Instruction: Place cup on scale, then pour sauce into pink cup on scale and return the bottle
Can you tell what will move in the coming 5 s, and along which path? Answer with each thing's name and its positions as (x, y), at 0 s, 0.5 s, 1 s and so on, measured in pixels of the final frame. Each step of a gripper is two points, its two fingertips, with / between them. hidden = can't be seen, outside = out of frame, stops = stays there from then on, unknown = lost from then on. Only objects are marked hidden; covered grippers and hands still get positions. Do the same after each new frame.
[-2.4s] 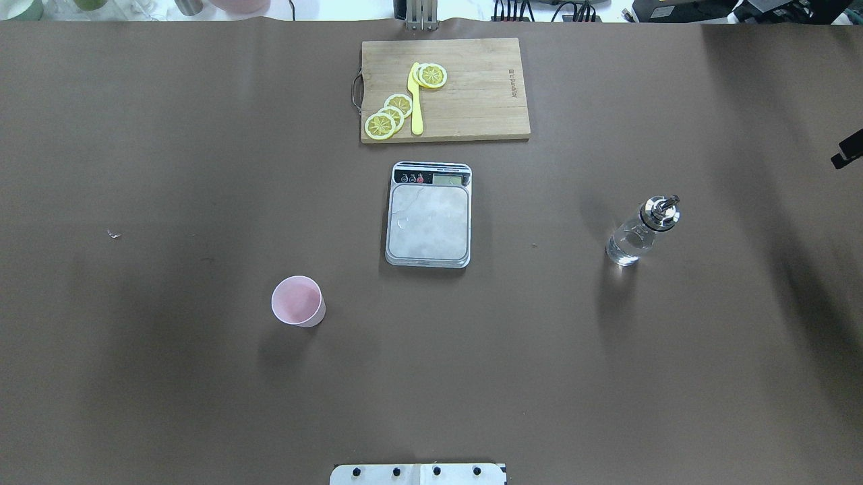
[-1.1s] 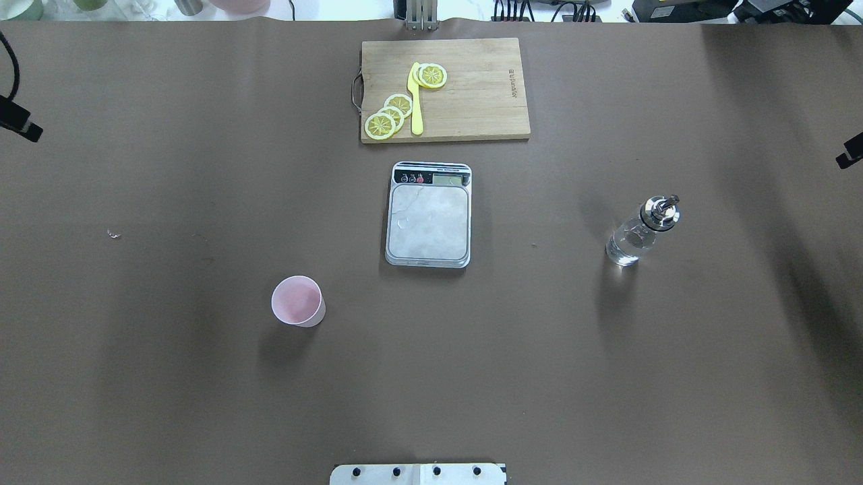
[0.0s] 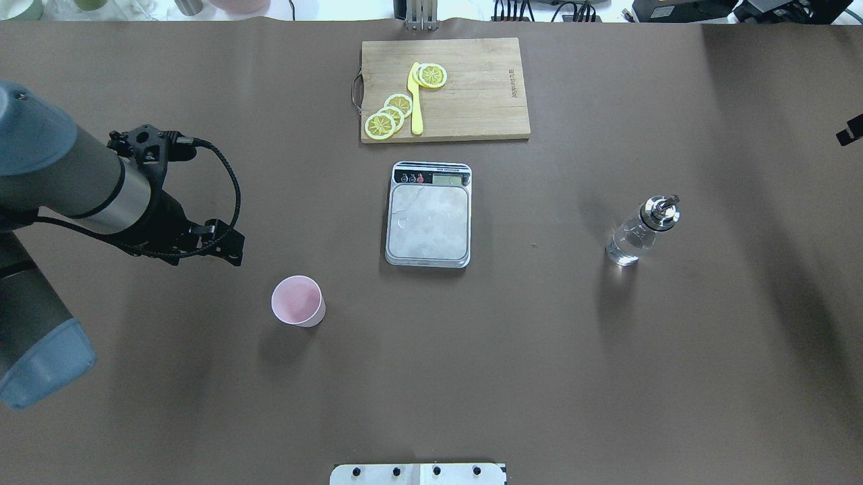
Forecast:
pink plastic cup: (298, 302) (298, 302) (298, 302) (298, 302) (298, 302) (299, 302) (300, 303) (302, 304) (319, 285) (337, 265) (379, 226)
robot's left gripper: (176, 256)/(233, 257) (202, 273)/(260, 274) (224, 283)/(281, 284) (242, 289)/(291, 290) (253, 290)/(290, 291) (258, 291)/(294, 292) (265, 298)/(293, 299) (275, 304)/(289, 305) (290, 297)/(291, 297) (320, 263)/(321, 262) (352, 230)/(354, 230)
robot's right gripper: (842, 143)/outside (840, 140)/outside (824, 139)/outside (812, 140)/(852, 116) (803, 141)/(842, 118) stops

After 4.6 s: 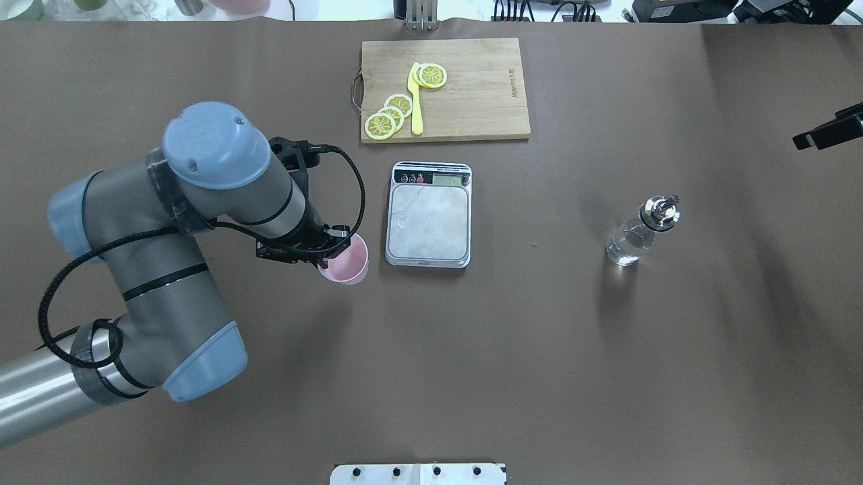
pink plastic cup: (343, 259) (390, 217) (415, 205) (436, 198) (436, 202) stops
robot's left gripper: (329, 253)/(331, 253) (366, 222)/(367, 221) (396, 209)/(397, 208) (413, 203)/(414, 203) (413, 210)/(415, 210) (413, 212)/(414, 212) (415, 215)/(416, 215) (395, 216)/(433, 202) (342, 202)/(397, 187) (288, 177)/(346, 166) (269, 172)/(327, 162)
robot's right gripper: (797, 144)/(836, 121) (797, 144)/(836, 121) (797, 145)/(836, 121) (797, 144)/(837, 121) (797, 144)/(836, 121) (797, 145)/(837, 122) (797, 145)/(836, 121) (794, 146)/(833, 123) (765, 159)/(798, 131) (780, 193)/(804, 156) (789, 204)/(819, 162)

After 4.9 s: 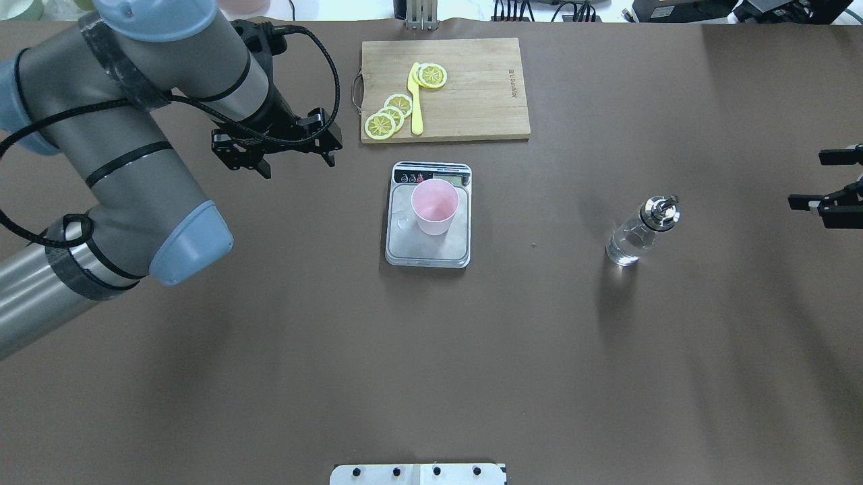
robot's left gripper: (271, 172)/(329, 161) (263, 174)/(321, 164) (260, 176)/(318, 165) (259, 176)/(317, 166) (258, 177)/(316, 167) (257, 177)/(315, 167) (257, 177)/(315, 167) stops
robot's right gripper: (789, 200)/(818, 160) (784, 224)/(816, 182) (742, 234)/(771, 193) (696, 254)/(722, 214) (658, 281)/(684, 240) (652, 280)/(680, 241) (651, 266)/(682, 229) (640, 261)/(672, 224) (627, 261)/(659, 225) (622, 260)/(653, 224) (618, 257)/(648, 222)

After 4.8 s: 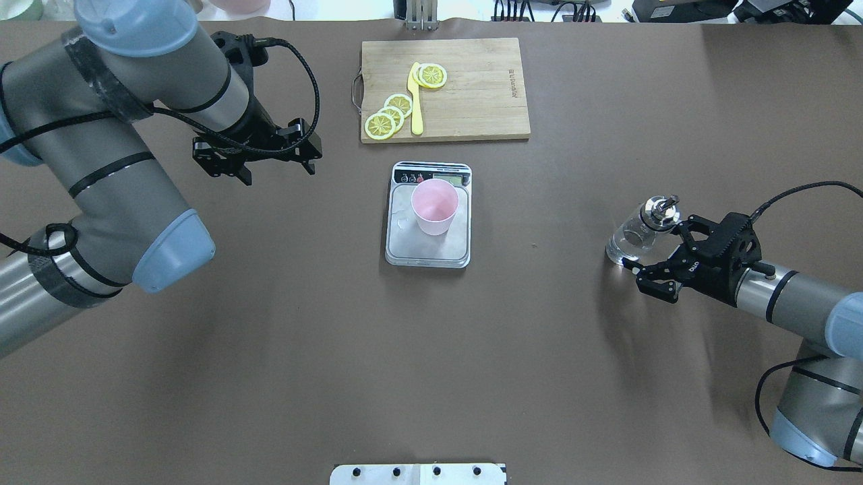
glass bottle with metal spout: (641, 232) (641, 232) (641, 232) (641, 232) (641, 232) (639, 230) (636, 229) (636, 219) (630, 205) (618, 187) (599, 171)
robot's left gripper: (251, 179)/(309, 169) (251, 179)/(309, 169) (251, 179)/(308, 169) (251, 179)/(309, 169) (251, 179)/(309, 169) (251, 178)/(309, 169) (251, 178)/(309, 169) (252, 178)/(308, 169) (250, 177)/(307, 168) (223, 165)/(281, 163) (154, 155)/(211, 165)
robot's right gripper: (622, 259)/(653, 224) (612, 252)/(643, 218) (616, 248)/(647, 214) (621, 247)/(650, 215) (614, 244)/(643, 213) (606, 242)/(635, 212) (606, 237)/(628, 213) (607, 232)/(629, 208) (599, 216)/(623, 192) (593, 202)/(619, 177) (580, 187)/(606, 158)

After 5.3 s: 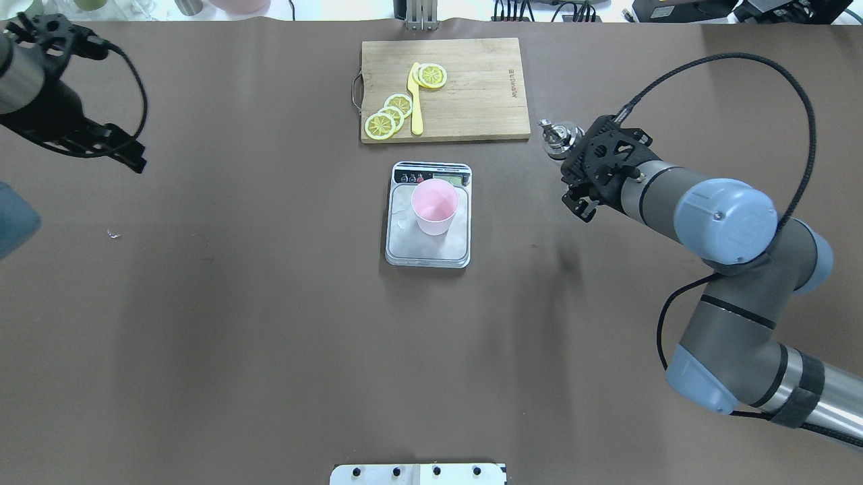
glass bottle with metal spout: (580, 163) (566, 167) (553, 176) (544, 174) (536, 171) (529, 169) (526, 164) (526, 159) (519, 160) (512, 160) (513, 164)
robot's left gripper: (86, 152)/(140, 167) outside/(50, 181) outside/(27, 203) outside/(13, 211) outside/(1, 211) outside outside outside outside outside outside
robot's right gripper: (566, 180)/(590, 149) (549, 197)/(569, 162) (550, 199)/(565, 163) (549, 195)/(560, 158) (549, 187)/(556, 151) (542, 183)/(548, 148) (542, 176)/(546, 140) (543, 171)/(544, 135) (541, 169)/(543, 133) (525, 169)/(533, 133) (509, 180)/(527, 146)

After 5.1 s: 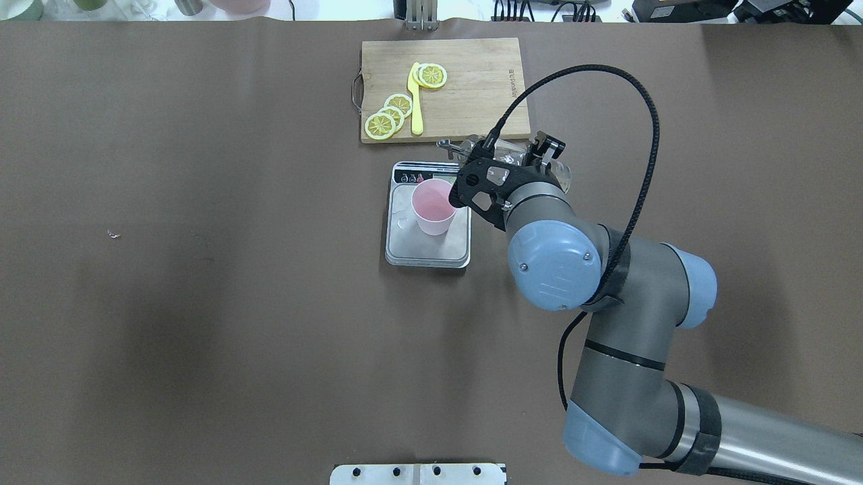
glass bottle with metal spout: (514, 164) (524, 161) (557, 158) (601, 159) (633, 168) (649, 174) (655, 182) (649, 191) (647, 193) (642, 201) (642, 201)
robot's right gripper: (510, 181)/(528, 147) (519, 185)/(547, 155) (530, 176)/(563, 152) (574, 175)/(607, 158) (598, 182)/(628, 168) (620, 185)/(650, 171) (623, 190)/(654, 177) (618, 199)/(647, 186) (615, 203)/(644, 190) stops

